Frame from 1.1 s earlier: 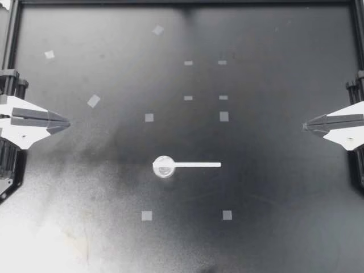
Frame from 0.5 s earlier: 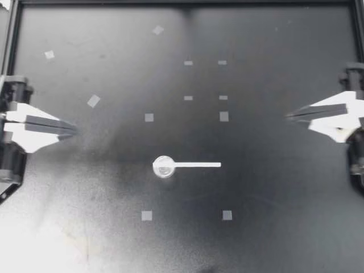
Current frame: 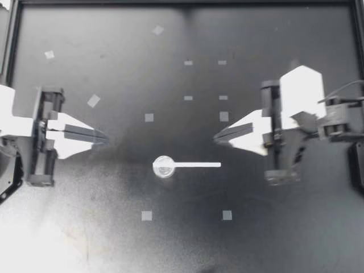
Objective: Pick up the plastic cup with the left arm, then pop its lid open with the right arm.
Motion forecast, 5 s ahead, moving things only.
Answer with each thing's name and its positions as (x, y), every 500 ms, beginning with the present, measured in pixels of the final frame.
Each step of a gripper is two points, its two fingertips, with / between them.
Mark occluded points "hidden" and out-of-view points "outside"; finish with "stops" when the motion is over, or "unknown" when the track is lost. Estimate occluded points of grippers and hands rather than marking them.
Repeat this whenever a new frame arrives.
clear plastic cup: (164, 167) (164, 167) (164, 167) (164, 167) (164, 167) (164, 167) (165, 166) (166, 169) (166, 169) (162, 155) (159, 145)
clear plastic lid: (164, 167) (164, 167) (164, 167) (164, 167) (164, 167) (164, 167) (166, 166) (172, 169) (172, 169) (164, 154) (159, 172)
robot's left gripper: (99, 137)/(99, 137) (114, 141)/(113, 149) (123, 140)/(123, 164) (137, 148)/(137, 172) (144, 151)/(144, 177) (149, 153)/(149, 179) (154, 154)/(154, 180) (158, 153)/(158, 180) (158, 159)/(158, 175) (154, 151)/(154, 164) (141, 123)/(142, 137)
robot's right gripper: (224, 135)/(224, 135) (194, 154)/(194, 154) (177, 166)/(177, 166) (174, 169)/(174, 169) (172, 169)/(172, 169) (172, 164)/(172, 164) (174, 166)/(174, 166) (176, 167)/(176, 167) (176, 167)/(176, 167) (195, 155)/(196, 152) (186, 135)/(179, 133)

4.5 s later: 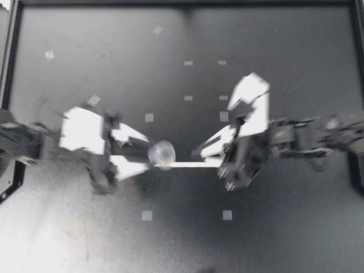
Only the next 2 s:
clear plastic cup: (162, 155) (159, 145) (157, 134) (157, 129) (157, 128)
clear plastic lid: (164, 154) (159, 172) (154, 190) (151, 197) (151, 197)
robot's left gripper: (154, 151)/(154, 164) (141, 123)/(142, 137) (149, 125)/(150, 139) stops
robot's right gripper: (195, 155)/(196, 152) (186, 135)/(179, 133) (216, 118)/(191, 107) (199, 158)/(193, 117) (202, 160)/(197, 117)

